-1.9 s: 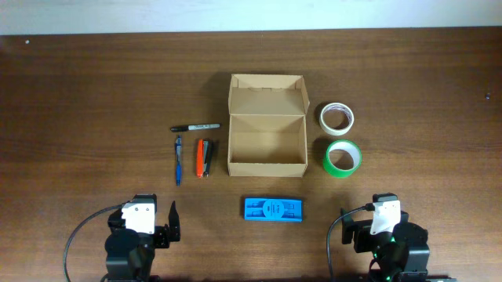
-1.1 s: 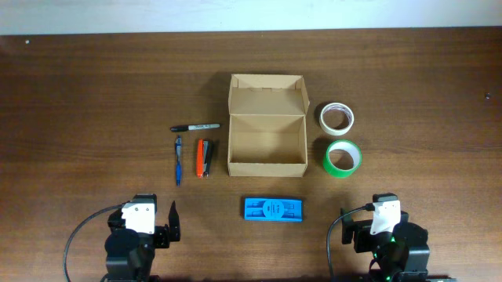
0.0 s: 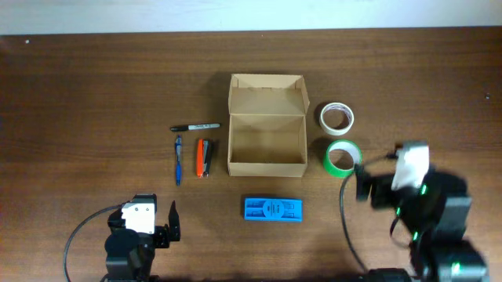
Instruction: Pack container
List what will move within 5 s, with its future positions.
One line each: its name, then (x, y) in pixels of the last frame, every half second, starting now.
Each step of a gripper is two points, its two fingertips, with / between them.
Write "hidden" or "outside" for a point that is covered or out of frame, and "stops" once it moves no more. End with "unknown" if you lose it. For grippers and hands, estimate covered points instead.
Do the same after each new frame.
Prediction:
white tape roll: (336, 119) (336, 119) (336, 119) (336, 119) (336, 119) (336, 119) (337, 117) (342, 110) (312, 102) (264, 120) (266, 131)
robot's right gripper: (357, 166)/(401, 161) (359, 90)/(402, 93) (344, 91)/(380, 95) (344, 106)/(376, 119) (342, 113)/(368, 125) (343, 119)/(362, 127) (346, 124)/(358, 129) (354, 129)/(355, 129) (343, 86)/(343, 86) (272, 110)/(272, 109) (272, 120)/(272, 120)

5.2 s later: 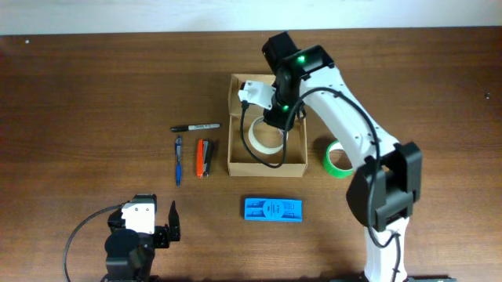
white tape roll: (267, 136) (261, 136) (262, 144) (261, 147) stops
robot's right gripper: (269, 123)/(270, 123) (262, 124)/(262, 124) (263, 133)/(263, 133) (263, 137)/(264, 130) (261, 132)/(264, 121) (316, 103)/(358, 90) (343, 117)/(386, 117) (341, 152)/(380, 155) (347, 157)/(378, 170) (347, 158)/(370, 169) (355, 167)/(355, 167)

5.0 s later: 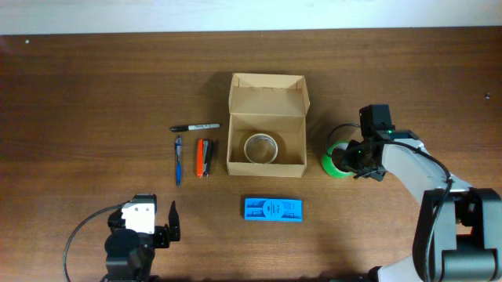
green tape roll: (340, 159) (343, 114) (296, 125) (288, 132) (288, 136) (281, 146) (278, 152) stops
robot's right gripper: (355, 167)/(355, 167) (354, 114)/(354, 115) (298, 112)/(298, 112) (290, 116)/(290, 115) (289, 121)/(289, 121) (281, 133)/(281, 133) (280, 136)/(281, 130) (280, 145)/(284, 128) (291, 185)/(299, 147) (276, 227)/(280, 191) (274, 220)/(278, 188)

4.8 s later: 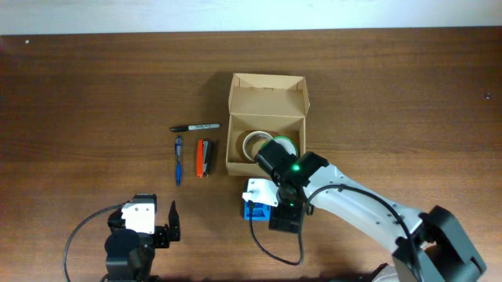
blue plastic block: (273, 210) (273, 210) (274, 207) (266, 196) (245, 171) (232, 147) (250, 130) (255, 138) (259, 140) (262, 141) (266, 142)
robot's right gripper: (278, 228)/(281, 193) (275, 223)/(278, 191) (273, 213)/(275, 194) (270, 223)/(272, 208) (227, 221)/(228, 204) (233, 144)/(241, 128) (247, 135)/(258, 121) (252, 140)/(264, 128) (251, 143)/(267, 129) (255, 147)/(270, 133) (264, 151)/(277, 138)

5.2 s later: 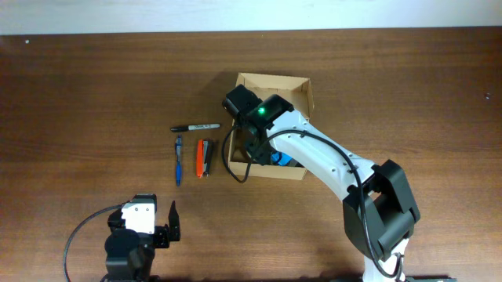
blue plastic block: (267, 143) (268, 142) (268, 140) (268, 140) (262, 147) (257, 150) stops
robot's right gripper: (263, 153)/(281, 136) (259, 144)/(278, 125) (277, 134)/(297, 118) (284, 133)/(305, 119) (276, 140)/(297, 126) (275, 145)/(296, 130) (272, 143)/(304, 120) (318, 153)/(357, 126) (347, 216)/(390, 189) (354, 221)/(399, 197) (355, 221)/(400, 197)

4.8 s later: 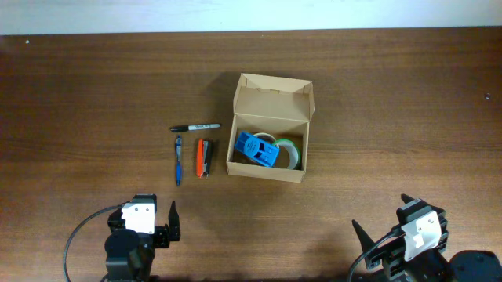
orange and black stapler: (205, 158) (205, 158) (205, 158) (205, 158) (205, 158) (205, 158) (205, 158) (205, 158) (204, 131) (223, 126) (246, 127)
robot's left gripper: (132, 204)/(173, 203) (132, 201)/(173, 201) (155, 144)/(194, 155) (172, 132)/(204, 134) (179, 137)/(213, 140) (181, 153)/(216, 155) (185, 160)/(219, 163) (203, 165)/(207, 166) (202, 140)/(207, 140) (246, 112)/(252, 110) (278, 119)/(282, 114)

